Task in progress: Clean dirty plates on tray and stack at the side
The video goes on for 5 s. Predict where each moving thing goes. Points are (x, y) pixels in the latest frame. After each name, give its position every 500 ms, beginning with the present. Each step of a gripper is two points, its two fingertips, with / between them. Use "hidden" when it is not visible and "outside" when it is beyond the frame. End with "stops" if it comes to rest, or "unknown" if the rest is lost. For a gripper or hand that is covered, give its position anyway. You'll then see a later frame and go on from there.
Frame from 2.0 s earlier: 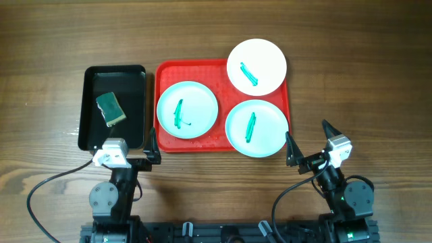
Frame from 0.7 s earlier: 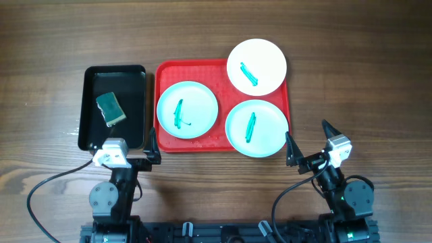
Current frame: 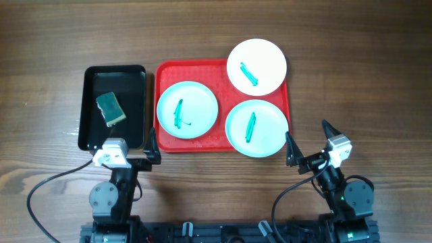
green and yellow sponge: (111, 109) (111, 109) (111, 109) (111, 109) (111, 109) (111, 109) (111, 109) (111, 111) (112, 112) (113, 113) (120, 102)
robot's left gripper: (115, 130)/(150, 127) (115, 130)/(150, 127) (115, 130)/(150, 127) (103, 114)/(140, 107) (128, 112)/(160, 102) (89, 123)/(118, 102) (90, 124)/(119, 103) (103, 115)/(122, 101) (108, 112)/(118, 105) (107, 112)/(115, 107) (115, 111)/(115, 111)
robot's right gripper: (288, 132)/(321, 121) (288, 132)/(321, 121) (287, 132)/(321, 120) (287, 113)/(322, 101) (258, 80)/(283, 75) (207, 97)/(220, 96) (211, 103)/(218, 102) (214, 104)/(214, 104) stops

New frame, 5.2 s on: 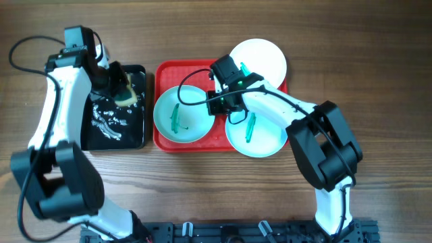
green and yellow sponge: (124, 95) (173, 105) (180, 122) (190, 125) (178, 109) (194, 116) (200, 113) (166, 100) (144, 82) (148, 83) (152, 84)
pale mint plate: (184, 114) (188, 116) (188, 116) (189, 115) (188, 110) (187, 116) (188, 115) (186, 115) (200, 104) (227, 91) (255, 79)
robot's left gripper: (123, 92)/(123, 92) (175, 104)/(175, 104) (182, 114)/(182, 114) (194, 123)/(194, 123) (176, 103)/(176, 103) (178, 118)/(178, 118) (202, 107)/(202, 107) (162, 93)/(162, 93) (140, 72)/(140, 72) stops
robot's right gripper: (212, 108)/(212, 108) (215, 109)/(215, 109) (215, 109)/(215, 109) (215, 109)/(215, 109) (215, 109)/(215, 109) (212, 110)/(213, 110) (214, 109)/(215, 109) (213, 110)/(213, 110) (228, 97)/(229, 97) (235, 75)/(236, 75) (231, 84)/(231, 84)

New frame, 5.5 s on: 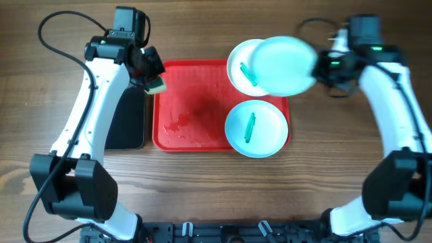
green and yellow sponge: (155, 84) (161, 87) (164, 87) (164, 87) (170, 96) (187, 114) (200, 117) (184, 115) (199, 105) (210, 115) (184, 118)
pale mint plate: (283, 66) (325, 84) (335, 97) stops
light blue plate: (256, 129) (256, 129) (255, 129) (234, 122) (200, 111) (194, 110) (192, 115) (192, 113) (194, 111) (195, 112) (190, 119)
robot's left gripper: (151, 74)/(151, 74) (154, 76)/(154, 76) (160, 77)/(160, 77) (160, 77)/(160, 77) (161, 84)/(161, 84) (183, 104)/(183, 104) (197, 114)/(197, 114) (200, 123)/(200, 123) (177, 101)/(177, 101) (214, 110)/(214, 110) (181, 112)/(181, 112)
robot's right gripper: (315, 74)/(315, 75) (354, 110)/(363, 118) (282, 122)/(292, 124) (271, 134)/(271, 134) (230, 115)/(230, 115) (223, 110)/(223, 110) (219, 113)/(220, 113) (220, 113)/(220, 113) (220, 112)/(220, 112) (222, 111)/(223, 111) (218, 114)/(218, 114)

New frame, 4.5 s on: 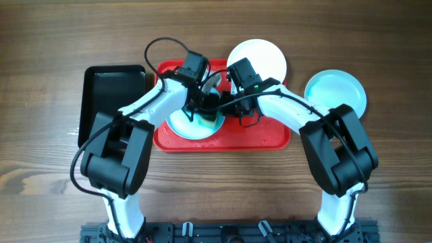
green and yellow sponge: (210, 115) (184, 118) (203, 107) (159, 100) stops
light blue plate: (195, 112) (190, 119) (195, 114) (214, 115) (227, 100) (245, 87) (283, 81) (321, 76) (335, 83) (335, 90) (335, 97)
white plate: (257, 67) (257, 67) (257, 67) (257, 67) (257, 67) (257, 67) (257, 67) (257, 67) (256, 67) (256, 68) (252, 75)
robot's left gripper: (214, 110)/(214, 110) (181, 112)/(181, 112) (202, 97)/(202, 97) (157, 91)/(157, 91) stops
robot's right gripper: (222, 111)/(223, 111) (218, 114)/(218, 114) (220, 112)/(220, 112) (244, 113)/(244, 113) (255, 94)/(255, 93) (253, 87)/(254, 87) (251, 101)/(251, 101) (349, 88)/(350, 88) (366, 103)/(366, 103) (298, 76)/(311, 82) (272, 94)/(272, 94)

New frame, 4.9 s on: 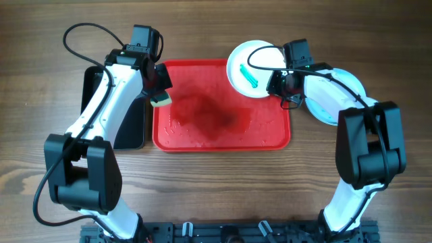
green and yellow sponge: (160, 98) (160, 98) (161, 96) (165, 96) (170, 96) (184, 102) (211, 115) (202, 103) (195, 107) (196, 112) (212, 108)
white plate: (256, 69) (238, 98) (234, 104) (228, 103) (221, 101) (215, 102) (212, 106) (210, 101) (208, 105) (206, 110) (209, 109)
robot's left gripper: (157, 89)/(157, 89) (157, 89)/(157, 89) (158, 86)/(158, 86) (158, 86)/(158, 86) (159, 86)/(159, 86) (190, 87)/(190, 87) (217, 106)/(217, 106) (187, 94)/(187, 94) (221, 109)/(221, 109) (185, 99)/(185, 99) (223, 107)/(223, 107)
robot's right gripper: (272, 90)/(275, 91) (251, 102)/(269, 102) (240, 74)/(256, 63) (247, 88)/(247, 88) (244, 106)/(247, 107) (240, 109)/(240, 109) (239, 110)/(239, 110) (235, 110)/(235, 110) (238, 111)/(238, 111) (233, 112)/(233, 112) (237, 112)/(238, 112)

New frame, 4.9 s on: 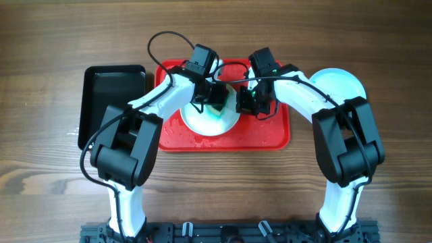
green and yellow sponge: (217, 105) (192, 117) (209, 97) (217, 121) (198, 99) (209, 112) (167, 92) stops
white plate: (210, 108) (205, 111) (211, 101) (207, 111) (208, 101) (209, 109) (241, 90) (245, 79) (263, 79) (306, 83) (335, 96)
robot's left gripper: (222, 98)/(222, 98) (195, 110)/(195, 110) (211, 87)/(211, 87) (220, 120)/(220, 120) (197, 89)/(197, 89) (219, 109)/(219, 109) (168, 87)/(168, 87) (168, 89)/(168, 88) (168, 88)/(168, 88) (167, 88)/(168, 88) (164, 91)/(164, 91)
robot's right gripper: (238, 111)/(238, 111) (233, 113)/(233, 114) (237, 111)/(237, 111) (236, 113)/(236, 113) (235, 111)/(236, 111) (237, 112)/(237, 112) (271, 90)/(271, 90) (268, 77)/(268, 77) (280, 87)/(280, 87) (369, 92)/(369, 92) (342, 97)/(354, 106)

